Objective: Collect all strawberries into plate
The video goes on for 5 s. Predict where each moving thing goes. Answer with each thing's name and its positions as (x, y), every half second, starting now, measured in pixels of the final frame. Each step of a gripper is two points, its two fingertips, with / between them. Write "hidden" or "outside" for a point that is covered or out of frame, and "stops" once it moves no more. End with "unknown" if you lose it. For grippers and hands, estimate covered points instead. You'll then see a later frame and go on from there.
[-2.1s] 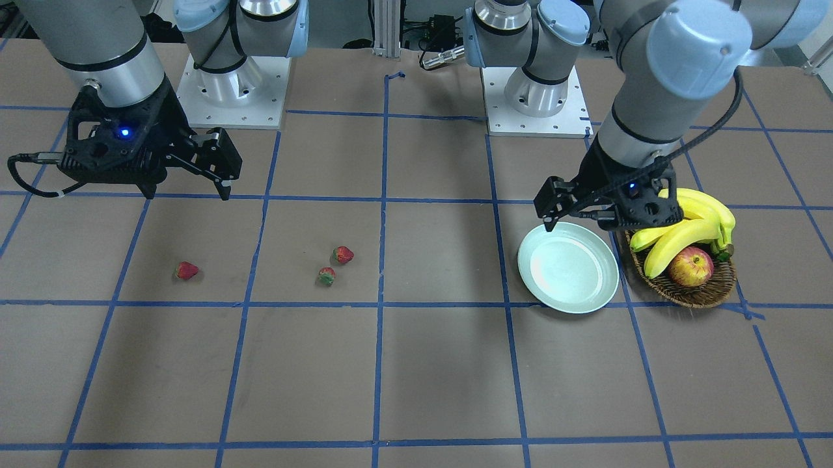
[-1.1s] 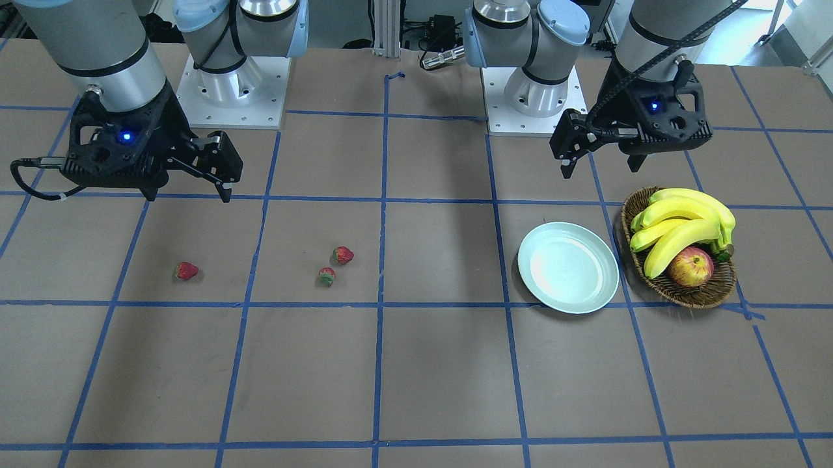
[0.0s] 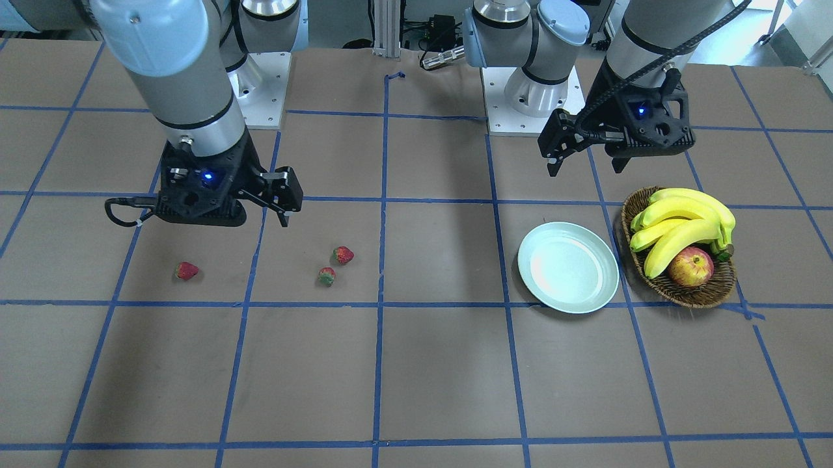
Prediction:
red strawberry: (342, 255) (342, 255) (342, 255) (343, 256) (345, 260) (383, 269) (412, 273) (423, 275) (434, 276) stops
robot's right gripper: (283, 221)/(223, 217) (344, 256)/(294, 248) (359, 260)/(320, 251) (364, 257)/(329, 249) (355, 258)/(338, 254) (383, 269)/(366, 265) (438, 276)/(421, 273) (452, 276)/(425, 270) (406, 281)/(359, 273) (342, 287)/(297, 277) (342, 279)/(310, 274)

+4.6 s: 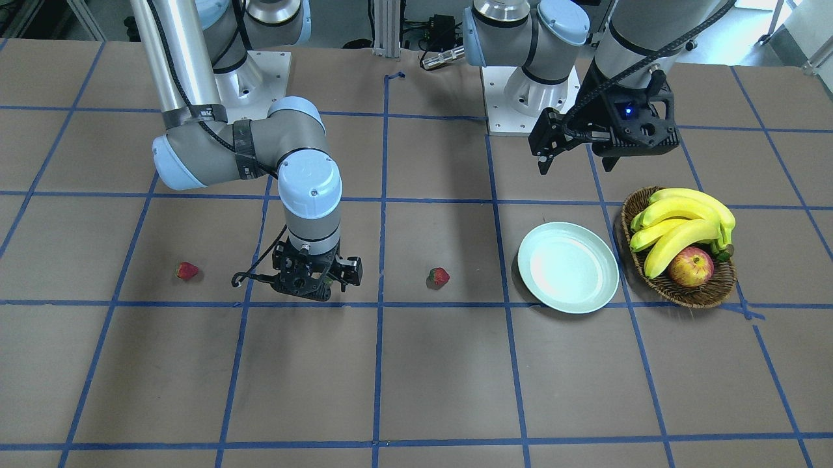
robot's right gripper: (344, 285)/(299, 276) (337, 278)/(315, 274) (366, 273)/(351, 270) (423, 265)/(408, 261) (432, 267)/(401, 263) (374, 275)/(328, 266) (267, 277)/(219, 263) (212, 268)/(170, 259) (211, 276)/(173, 269) (204, 274)/(172, 268) (197, 273)/(174, 269)

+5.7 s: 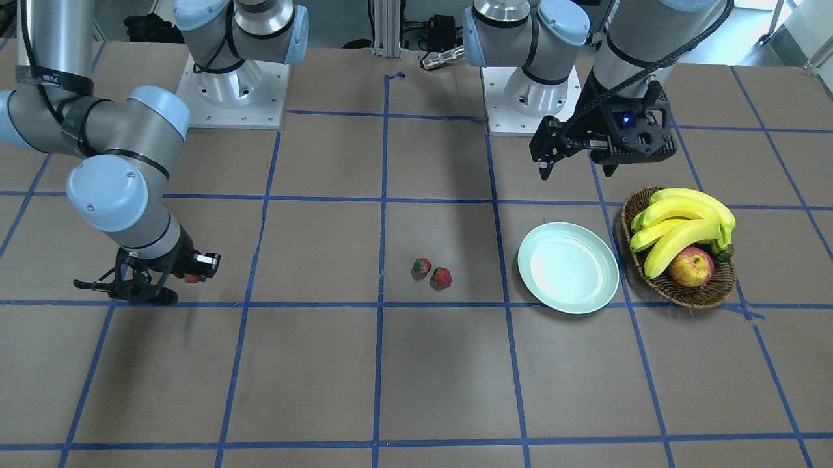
red strawberry: (190, 277) (287, 274) (365, 279) (414, 288) (411, 294) (409, 302) (408, 316) stops
robot's left gripper: (601, 172)/(544, 175) (601, 171)/(544, 175) (602, 170)/(545, 174) (602, 168)/(545, 172) (602, 169)/(545, 173) (600, 171)/(544, 175) (601, 172)/(544, 176) (600, 174)/(544, 178) (600, 175)/(544, 178) (600, 191)/(544, 195) (559, 258)/(504, 256)
robot's right gripper: (203, 276)/(184, 273) (298, 269)/(279, 268) (384, 279)/(366, 278) (430, 285)/(413, 284) (435, 281)/(416, 279) (444, 280)/(403, 277) (443, 280)/(398, 277) (438, 279)/(392, 276) (366, 261)/(314, 253) (291, 211)/(233, 197) (277, 174)/(213, 159)

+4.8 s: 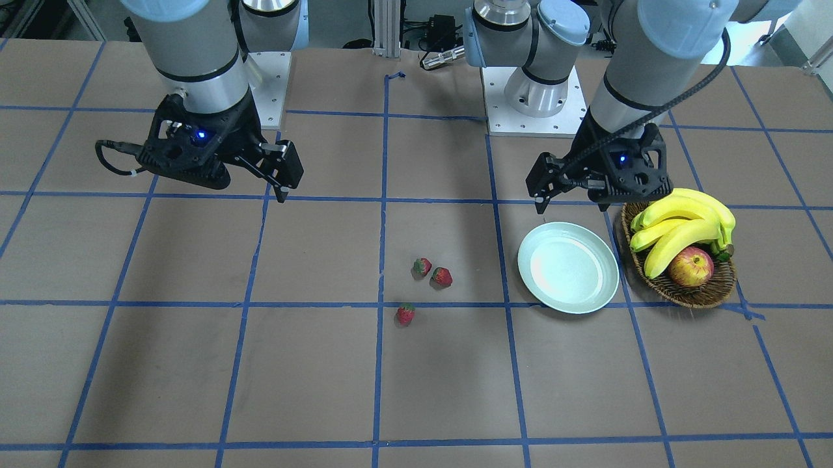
red strawberry: (405, 315) (405, 315) (405, 315) (405, 315) hidden hidden hidden hidden hidden hidden (599, 272)
robot's left gripper: (583, 227)/(528, 228) (524, 292)/(471, 288) (474, 317)/(424, 308) (442, 319)/(396, 308) (433, 314)/(388, 302) (429, 317)/(388, 306) (425, 319)/(391, 309) (414, 317)/(399, 313) (446, 318)/(430, 315) (542, 299)/(524, 298) (600, 271)/(583, 270)

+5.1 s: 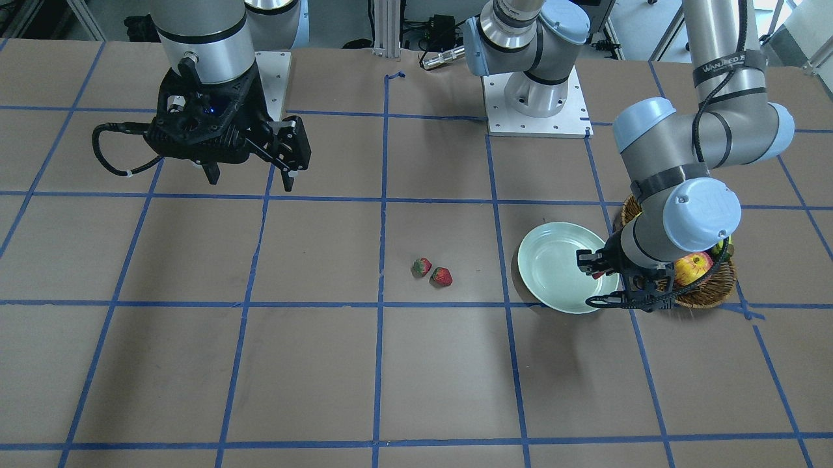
red strawberry: (441, 278) (441, 278) (441, 278) (441, 278) (441, 278) (441, 278) (441, 278) (441, 278) (441, 278) (466, 284) (496, 292)
red strawberry: (599, 272) hidden hidden (579, 242) hidden (579, 242) (579, 242) (579, 242) (579, 242) hidden hidden
robot's left gripper: (602, 269)/(586, 269) (599, 265)/(584, 266) (619, 269)/(578, 271) (597, 287)/(551, 286) (527, 292)/(480, 295) (481, 280)/(437, 286) (470, 272)/(428, 279) (463, 271)/(426, 278) (454, 270)/(425, 276) (447, 274)/(432, 276) (471, 288)/(455, 291)

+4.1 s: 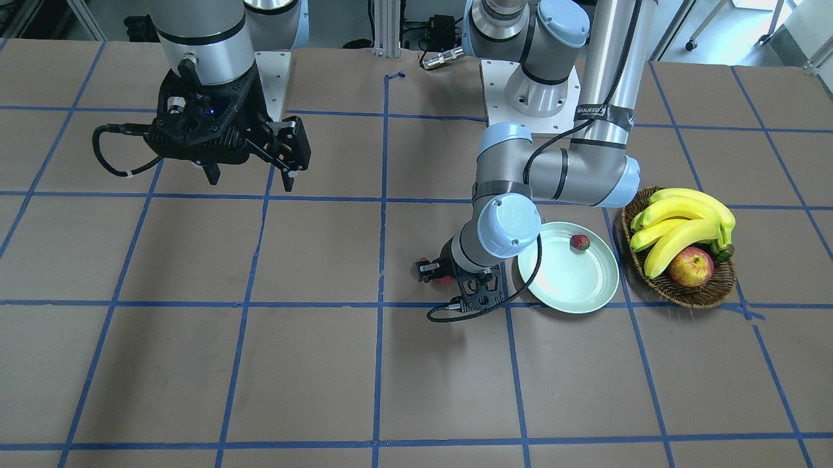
red strawberry: (441, 278) (472, 286) (503, 294) (531, 295) (558, 290) (585, 286) (599, 283) stops
robot's left gripper: (454, 271)/(425, 276) (447, 275)/(433, 278) (484, 290)/(467, 293) (567, 283)/(550, 284) (604, 263)/(588, 264) (605, 262)/(586, 262) (614, 264)/(569, 266) (535, 273)/(490, 275) (463, 272)/(418, 271) (449, 272)/(406, 259) (441, 267)/(406, 253)

